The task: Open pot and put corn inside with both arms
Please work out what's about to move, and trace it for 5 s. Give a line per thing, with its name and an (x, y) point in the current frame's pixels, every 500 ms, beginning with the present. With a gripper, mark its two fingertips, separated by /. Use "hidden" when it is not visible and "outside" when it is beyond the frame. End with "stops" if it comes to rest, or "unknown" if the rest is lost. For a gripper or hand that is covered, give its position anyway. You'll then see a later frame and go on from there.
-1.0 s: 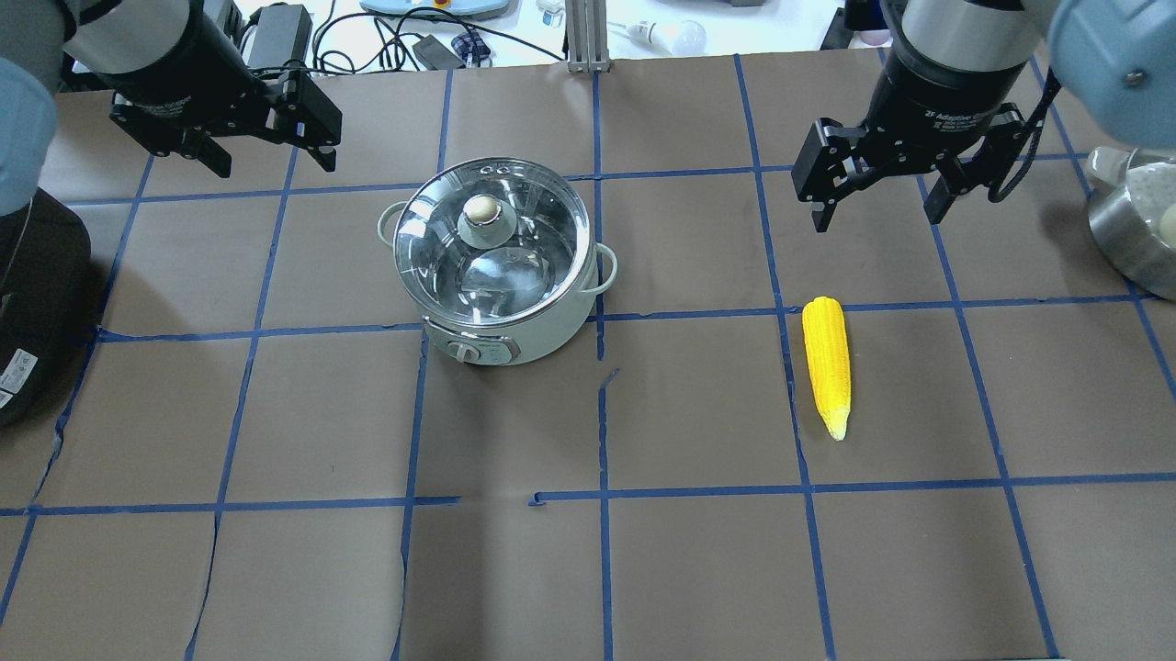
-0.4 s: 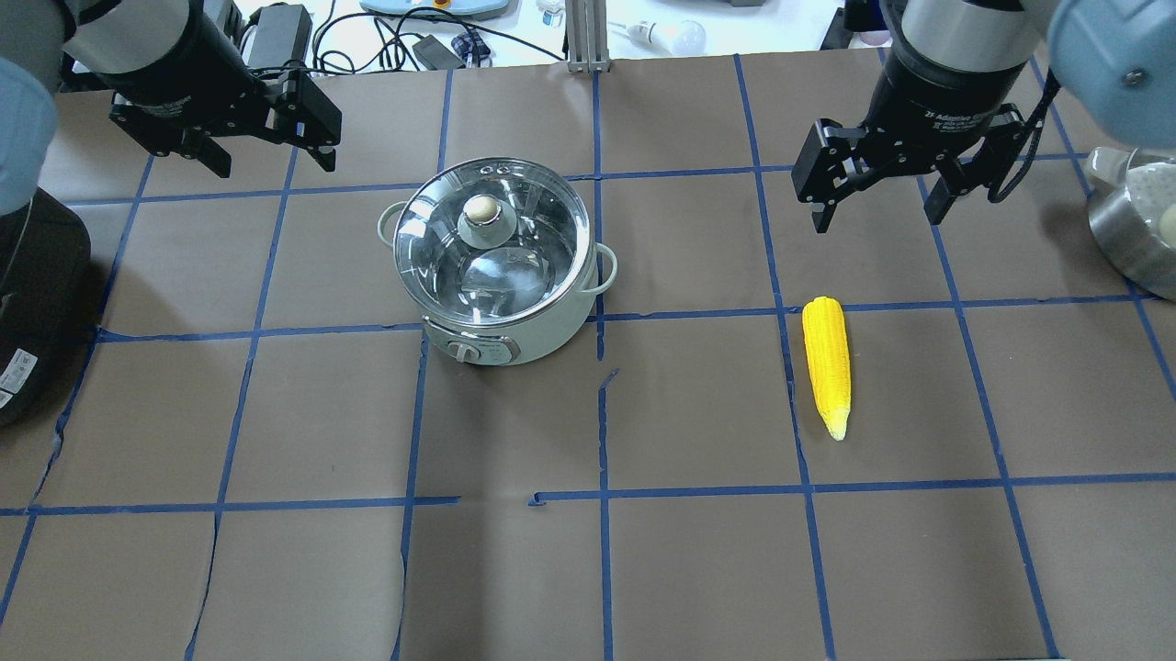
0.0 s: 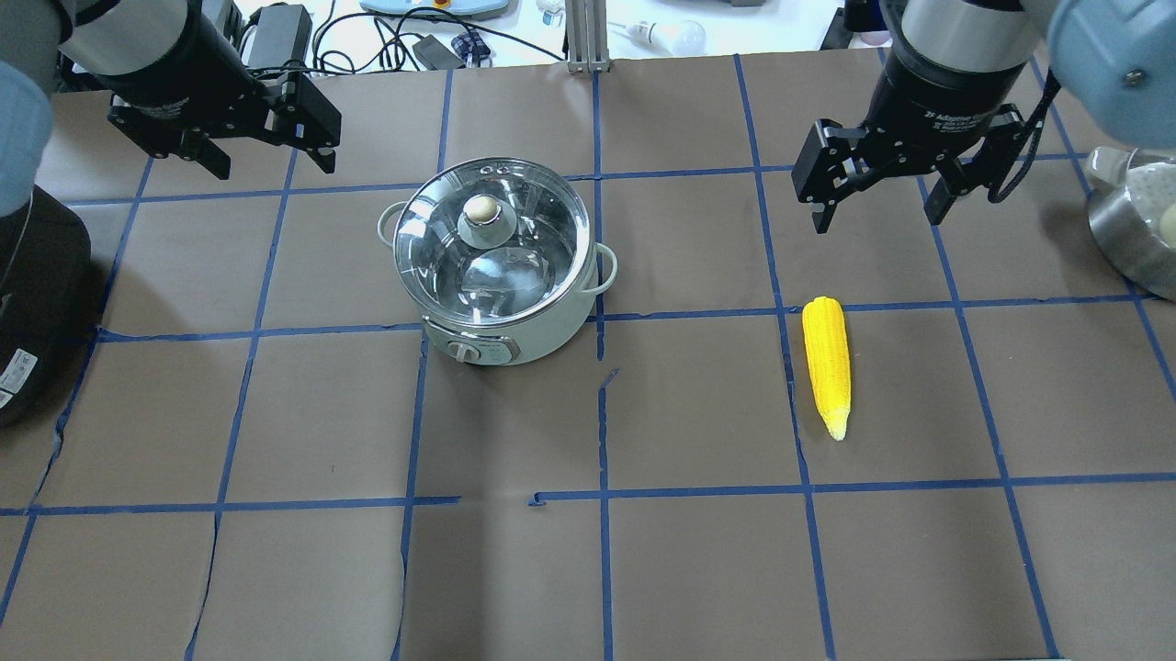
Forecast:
glass pot lid: (493, 241) (493, 241) (493, 241) (493, 241) (493, 241) (493, 241) (493, 241) (493, 241) (493, 241) (490, 238) (468, 234)
robot's left gripper: (233, 172)/(329, 165) (235, 175)/(330, 168) (239, 180)/(334, 173) (278, 179)/(368, 171) (368, 176)/(450, 164) (418, 198)/(492, 179) (458, 208)/(529, 193) (458, 227)/(521, 217) (461, 223)/(511, 216) (465, 222)/(508, 217) (452, 206)/(492, 200)
robot's right gripper: (822, 225)/(926, 217) (824, 225)/(927, 218) (829, 228)/(933, 219) (829, 228)/(933, 219) (827, 226)/(930, 219) (862, 232)/(960, 232) (863, 281)/(946, 286) (811, 317)/(883, 318) (791, 337)/(859, 335) (796, 350)/(863, 346) (810, 349)/(848, 347)

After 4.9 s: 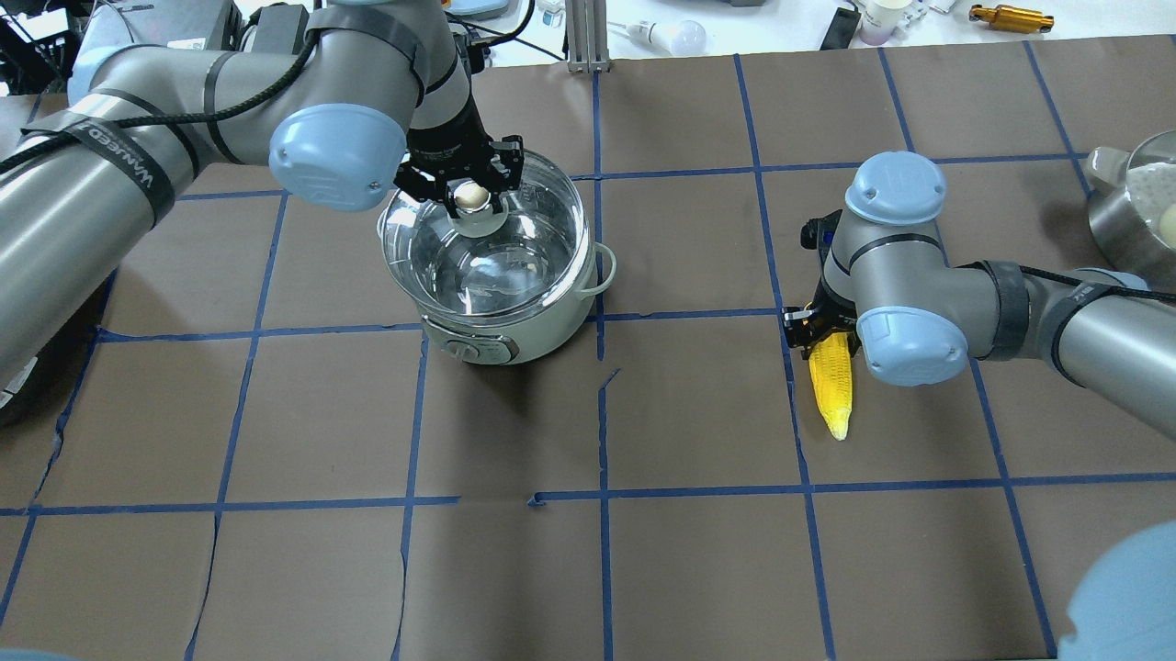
glass pot lid: (483, 231) (374, 248) (265, 266) (238, 292) (243, 301) (246, 303) stops
yellow corn cob: (831, 367) (809, 302) (788, 237) (688, 208) (538, 205) (502, 231) (504, 236) (509, 252) stops
robot's left gripper: (457, 211)/(496, 205) (343, 188)/(384, 182) (221, 238)/(258, 234) (215, 279)/(249, 278) (219, 285)/(252, 284) (221, 288)/(254, 286) (219, 289)/(252, 287) (220, 294)/(253, 291) (203, 282)/(256, 277) (199, 223)/(273, 214) (258, 181)/(347, 168)
robot's right gripper: (806, 350)/(852, 348) (814, 311)/(846, 311) (788, 213)/(822, 215) (672, 176)/(701, 177) (532, 179)/(559, 180) (492, 210)/(518, 208) (470, 216)/(536, 206) (480, 195)/(554, 187) (604, 164)/(684, 164) (741, 182)/(831, 178) (812, 184)/(909, 178)

